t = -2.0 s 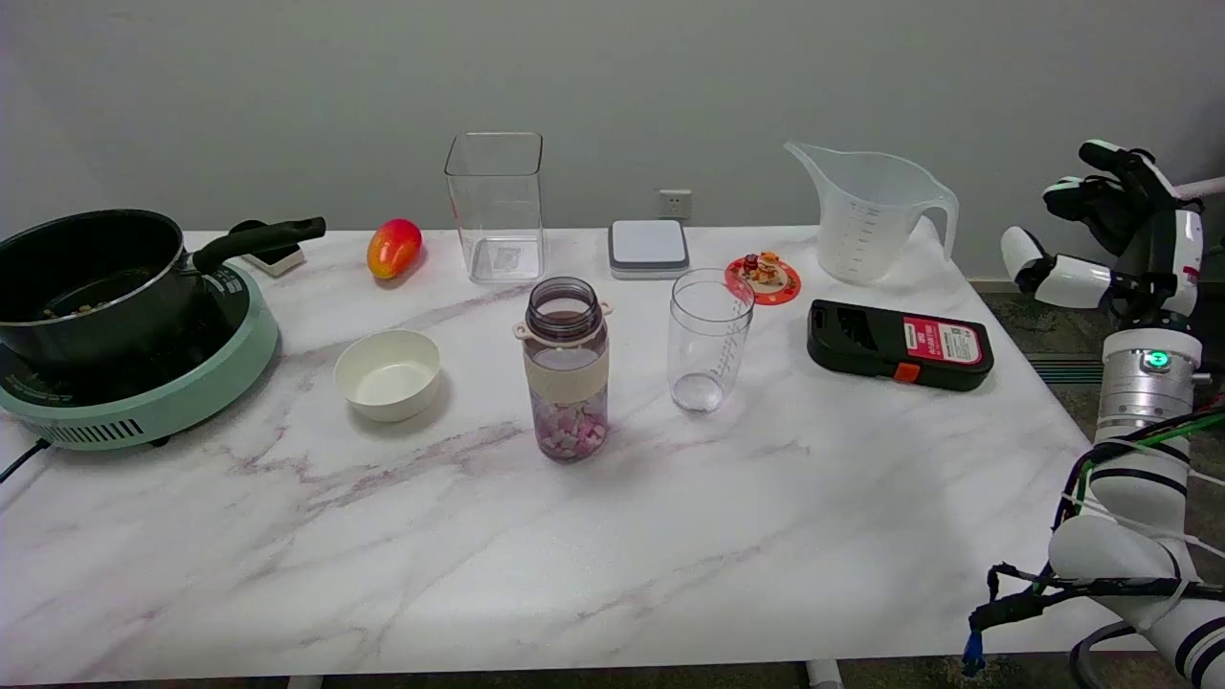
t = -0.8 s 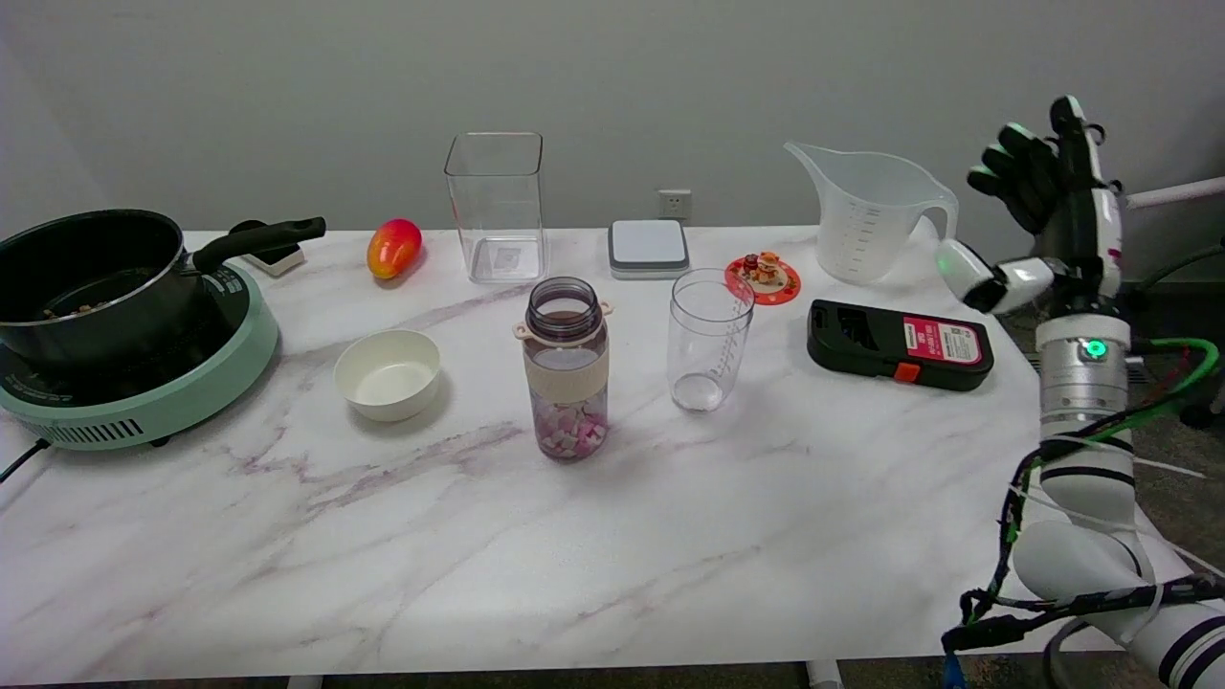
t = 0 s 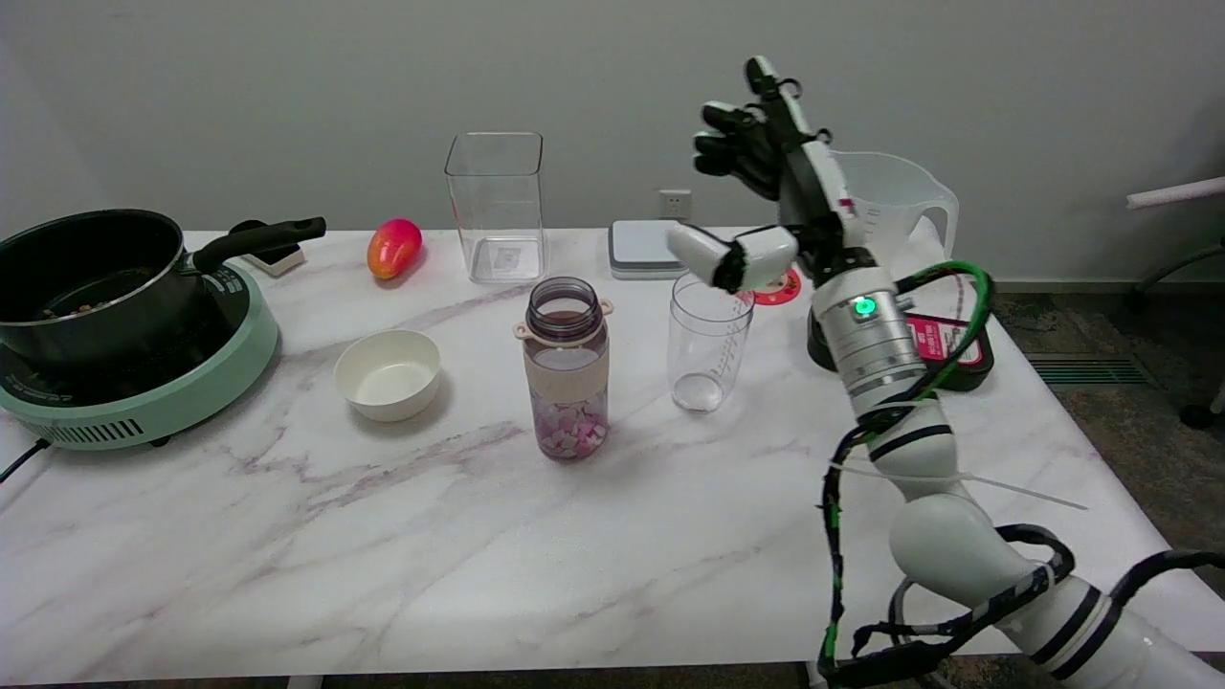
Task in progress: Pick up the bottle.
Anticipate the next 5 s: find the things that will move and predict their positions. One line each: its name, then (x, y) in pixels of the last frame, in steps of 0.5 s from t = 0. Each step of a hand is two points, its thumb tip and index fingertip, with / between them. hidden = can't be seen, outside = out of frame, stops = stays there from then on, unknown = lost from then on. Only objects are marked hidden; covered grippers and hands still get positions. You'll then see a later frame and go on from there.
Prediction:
five-fingered robot hand: (674, 234)/(754, 61) (561, 285)/(620, 80) (523, 322)/(578, 94) (520, 326)/(573, 117) (520, 339)/(568, 148) (526, 356)/(572, 168) (524, 361)/(573, 178) (528, 375)/(574, 197) (530, 390)/(573, 218) (529, 401)/(570, 236) (527, 407)/(565, 246)

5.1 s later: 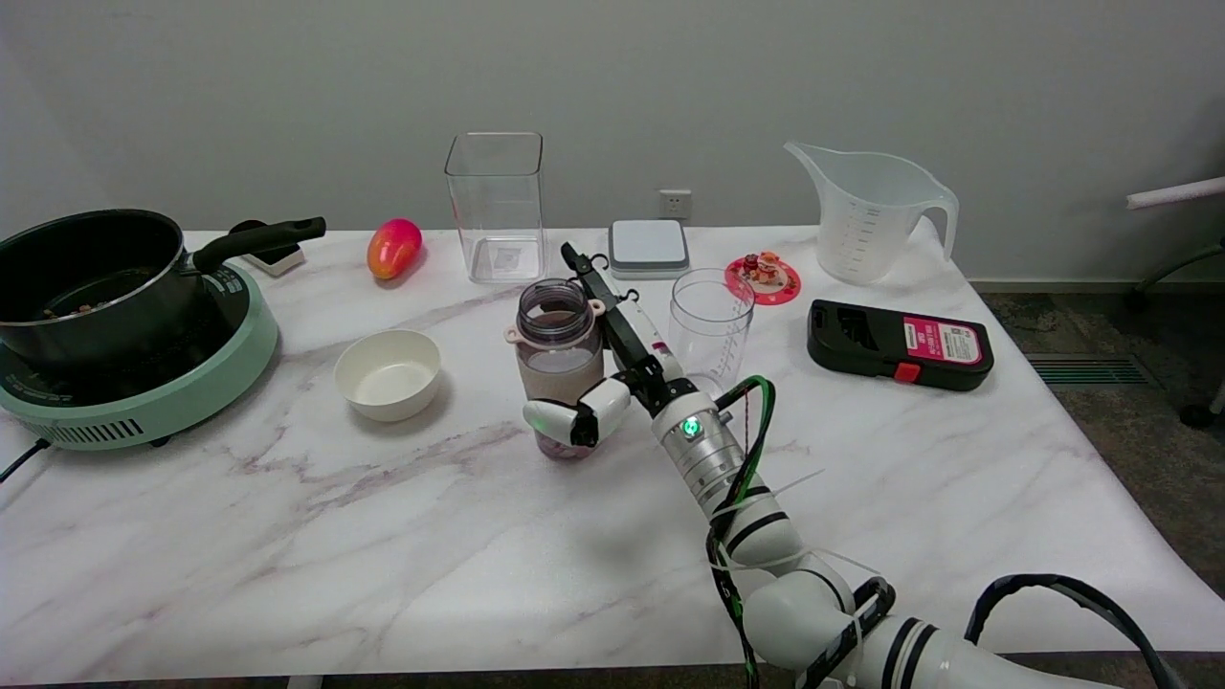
five-fingered robot hand: (526, 408)/(565, 247) (544, 402)/(580, 241) (556, 398)/(592, 238) (562, 397)/(597, 238) (569, 396)/(602, 239) (568, 400)/(598, 243) (564, 409)/(594, 249) (559, 417)/(588, 254) (543, 422)/(574, 262) (532, 413)/(562, 286) (523, 400)/(552, 311)

